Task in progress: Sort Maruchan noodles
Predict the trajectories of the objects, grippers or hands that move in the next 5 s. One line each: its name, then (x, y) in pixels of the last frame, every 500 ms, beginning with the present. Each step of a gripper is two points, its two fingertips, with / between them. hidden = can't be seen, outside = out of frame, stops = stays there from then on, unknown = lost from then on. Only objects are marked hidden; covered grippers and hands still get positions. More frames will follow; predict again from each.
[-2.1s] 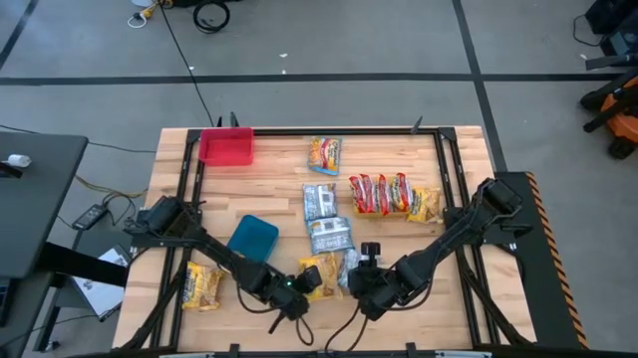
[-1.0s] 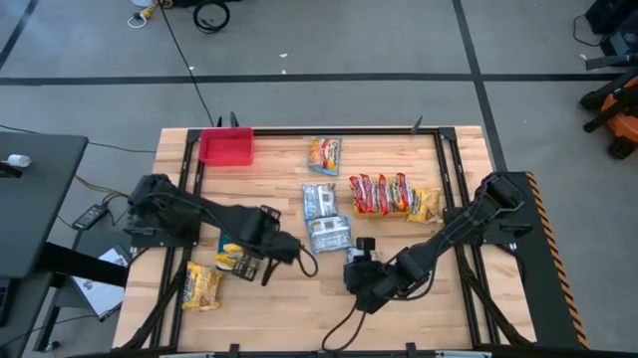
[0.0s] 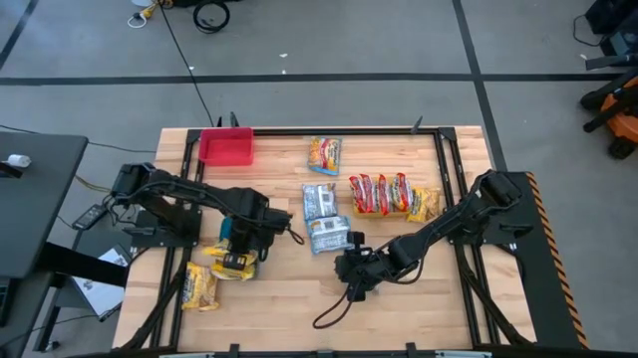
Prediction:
yellow noodle packet: (202, 286) (202, 286) (202, 286) (201, 287) (201, 293) (213, 314) (225, 335) (233, 333) (241, 331) (248, 333) (253, 339)
robot's left gripper: (238, 255)/(238, 255) (242, 248)/(241, 250) (239, 246)/(239, 254) (214, 289)/(213, 299) (196, 282)/(198, 292) (201, 284)/(204, 293) (236, 324)/(234, 335) (191, 312)/(190, 322) (207, 341)/(206, 351) (237, 339)/(234, 349) (239, 323)/(237, 334)
robot's right gripper: (335, 269)/(336, 263) (335, 269)/(335, 262) (335, 271)/(335, 264) (334, 297)/(334, 291) (339, 319)/(338, 312) (344, 326)/(343, 318) (341, 322)/(340, 315) (340, 324)/(339, 316) (341, 326)/(340, 318) (341, 327)/(340, 319) (333, 330)/(332, 323)

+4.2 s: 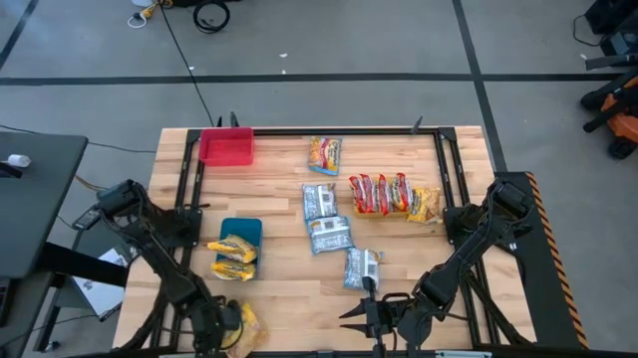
yellow noodle packet: (244, 330) (250, 335) (256, 341) (261, 346) (260, 344) (265, 324) (289, 290) (316, 257) (321, 241) stops
robot's left gripper: (221, 341)/(220, 351) (237, 326)/(235, 336) (251, 329)/(249, 340) (262, 325)/(260, 341) (260, 333)/(258, 342) (264, 324)/(264, 324) (301, 299)/(301, 299) (322, 262)/(322, 262) (311, 250)/(311, 253) (321, 222)/(320, 235) (320, 229)/(316, 243)
robot's right gripper: (341, 326)/(340, 318) (341, 326)/(340, 318) (332, 329)/(331, 322) (332, 328)/(331, 321) (332, 327)/(331, 320) (337, 316)/(337, 311) (341, 301)/(340, 295) (340, 283)/(343, 257) (336, 260)/(341, 236) (334, 259)/(335, 238) (334, 260)/(333, 238)

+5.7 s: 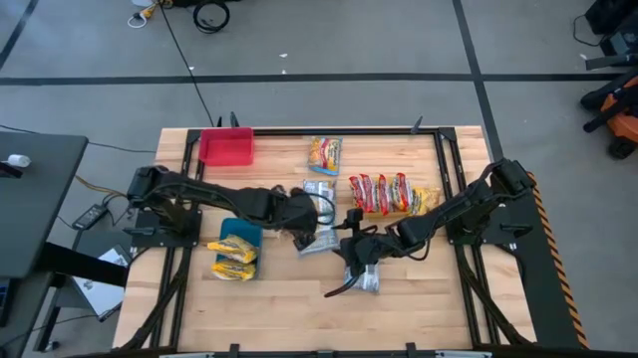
yellow noodle packet: (294, 228) (253, 248) (251, 239) (241, 243) (242, 237) (231, 242) (235, 238) stops
light blue noodle packet: (362, 271) (362, 271) (367, 274) (368, 283) stops
robot's left gripper: (301, 217)/(302, 218) (250, 232)/(251, 232) (251, 224)/(252, 223) (244, 223)/(245, 222) (229, 226)/(229, 225) (220, 231)/(223, 230) (222, 222)/(233, 220) (229, 207)/(237, 209) (240, 226)/(245, 227) (242, 235)/(247, 237) (235, 220)/(240, 223)
robot's right gripper: (333, 249)/(331, 228) (346, 280)/(340, 259) (379, 308)/(368, 288) (400, 321)/(387, 302) (409, 313)/(395, 293) (409, 312)/(396, 292) (413, 311)/(400, 291) (405, 303)/(394, 282) (402, 299)/(392, 278) (399, 296)/(391, 275) (398, 292)/(391, 271)

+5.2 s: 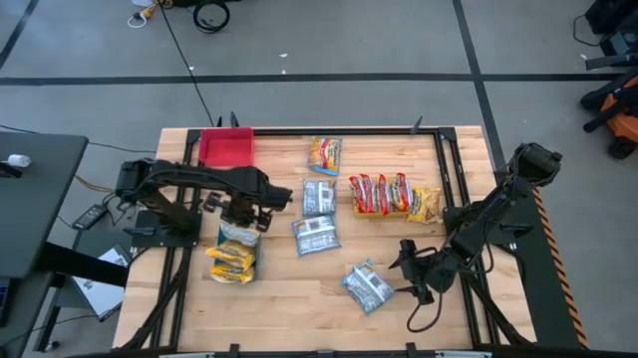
yellow noodle packet: (425, 205) (425, 205) (425, 205) (425, 205) (425, 205) hidden (424, 213) hidden (414, 264) hidden (365, 270)
robot's left gripper: (231, 225)/(236, 227) (242, 240)/(245, 242) (294, 231)/(295, 235) (284, 224)/(285, 227) (274, 219)/(274, 222) (283, 219)/(284, 222) (283, 222)/(283, 225) (282, 231)/(282, 235) (289, 248)/(289, 252) (289, 259)/(288, 263) (319, 256)/(316, 269)
robot's right gripper: (395, 290)/(389, 269) (392, 286)/(386, 265) (390, 238)/(388, 218) (378, 185)/(385, 168) (413, 201)/(420, 184) (425, 216)/(433, 201) (409, 226)/(416, 211) (408, 273)/(413, 256) (422, 266)/(426, 248) (410, 267)/(410, 266) (364, 262)/(364, 261)

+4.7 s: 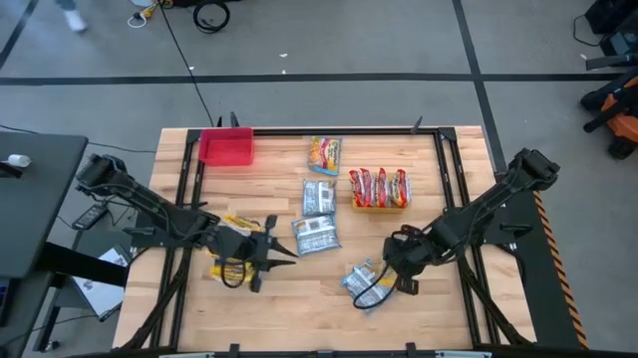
yellow noodle packet: (231, 273) (231, 273) (231, 273) (231, 273) (231, 273) (231, 273) (230, 276) (240, 280) (224, 269) (218, 263) (217, 262)
yellow noodle packet: (230, 255) (230, 255) (230, 255) (230, 255) (230, 255) (230, 258) (229, 263) (239, 268) (224, 258) (219, 252) (219, 251)
yellow noodle packet: (384, 273) (352, 268) (345, 269) (343, 267) (295, 261) (246, 248) (233, 246) (242, 251) (227, 242) (222, 238) (223, 237)
robot's left gripper: (299, 257)/(297, 263) (332, 259)/(327, 274) (344, 251)/(337, 266) (344, 249)/(340, 260) (308, 247)/(307, 250) (221, 237)/(221, 240) (217, 243)/(218, 245) (235, 248)/(236, 250) (214, 236)/(215, 238) (215, 228)/(216, 231) (222, 228)/(223, 240)
robot's right gripper: (395, 267)/(395, 267) (352, 265)/(352, 265) (346, 264)/(346, 264) (338, 260)/(338, 260) (354, 258)/(351, 247) (356, 261)/(353, 250) (366, 280)/(363, 270) stops

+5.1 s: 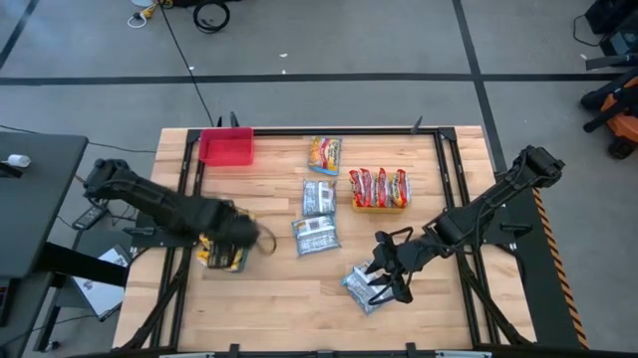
teal plastic bin: (228, 243) (230, 242) (225, 249) (222, 255) (222, 256) (221, 256) (220, 255) (219, 250) (215, 237) stops
yellow noodle packet: (217, 262) (218, 262) (219, 270) (219, 278) (218, 278) (217, 278) (216, 278) (215, 272) (208, 258) stops
yellow noodle packet: (219, 251) (221, 250) (217, 257) (214, 262) (214, 263) (214, 263) (214, 262) (213, 258) (209, 244) stops
yellow noodle packet: (234, 221) (236, 219) (227, 225) (221, 231) (221, 232) (220, 232) (219, 231) (218, 228) (217, 214) stops
yellow noodle packet: (223, 237) (225, 236) (219, 242) (216, 247) (216, 249) (216, 249) (216, 249) (215, 245) (211, 231) stops
robot's left gripper: (227, 233)/(226, 245) (225, 247)/(222, 258) (218, 258)/(218, 259) (220, 255)/(220, 257) (217, 243)/(217, 250) (216, 254)/(217, 259) (242, 268)/(243, 273) (236, 313)/(237, 314) (211, 270)/(212, 270) (285, 270)/(286, 272) (328, 274)/(329, 289)
robot's right gripper: (368, 285)/(366, 274) (370, 287)/(367, 276) (371, 285)/(368, 275) (369, 282)/(366, 271) (370, 284)/(367, 273) (373, 284)/(371, 274) (370, 285)/(367, 274) (371, 285)/(368, 274) (377, 294)/(374, 283) (389, 306)/(385, 296) (397, 302)/(394, 292)

